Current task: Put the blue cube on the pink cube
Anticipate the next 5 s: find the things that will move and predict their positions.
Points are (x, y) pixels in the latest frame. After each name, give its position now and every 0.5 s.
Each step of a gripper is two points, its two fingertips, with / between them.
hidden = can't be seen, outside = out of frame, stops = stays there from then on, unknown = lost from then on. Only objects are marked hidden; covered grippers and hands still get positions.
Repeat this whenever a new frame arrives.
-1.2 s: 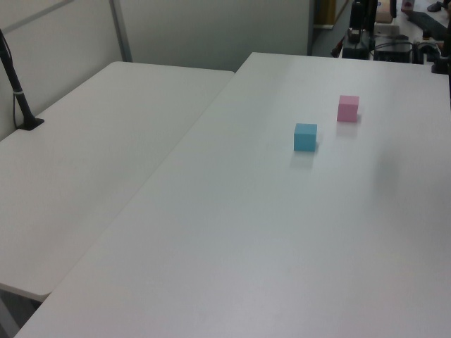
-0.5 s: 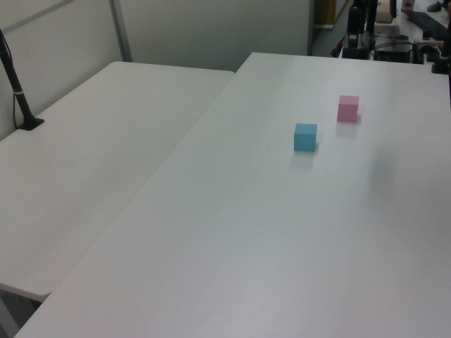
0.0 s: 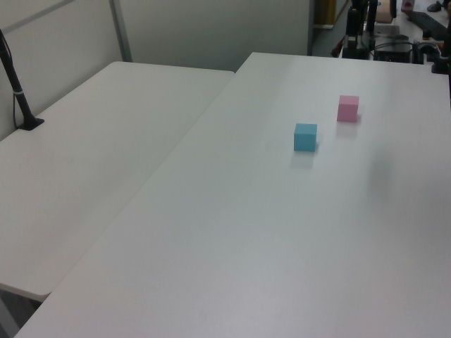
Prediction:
blue cube: (305, 137) (305, 137) (305, 137) (305, 137) (305, 137) (305, 137) (305, 137) (305, 137) (305, 137) (321, 108) (341, 76)
gripper: (359, 35)/(352, 49) (356, 37)/(350, 50) (353, 40)/(349, 55) (350, 54)/(345, 68) (337, 79)/(333, 94) (321, 108)/(316, 124) (313, 124)/(306, 141) (312, 123)/(306, 140) (310, 132)/(305, 145) (317, 109)/(312, 120) (345, 72)/(342, 81)

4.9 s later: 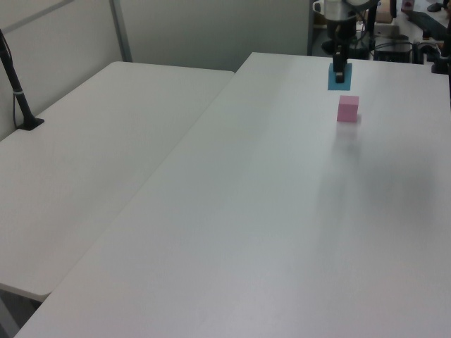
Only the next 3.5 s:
blue cube: (340, 77) (350, 71) (351, 76) (350, 86) (352, 91) stops
gripper: (343, 74)/(340, 83) (356, 65)/(354, 74) (352, 73)/(351, 82) (352, 84)/(351, 93) (354, 85)/(352, 96) (357, 77)/(354, 90) (371, 46)/(360, 58) (377, 24)/(365, 35)

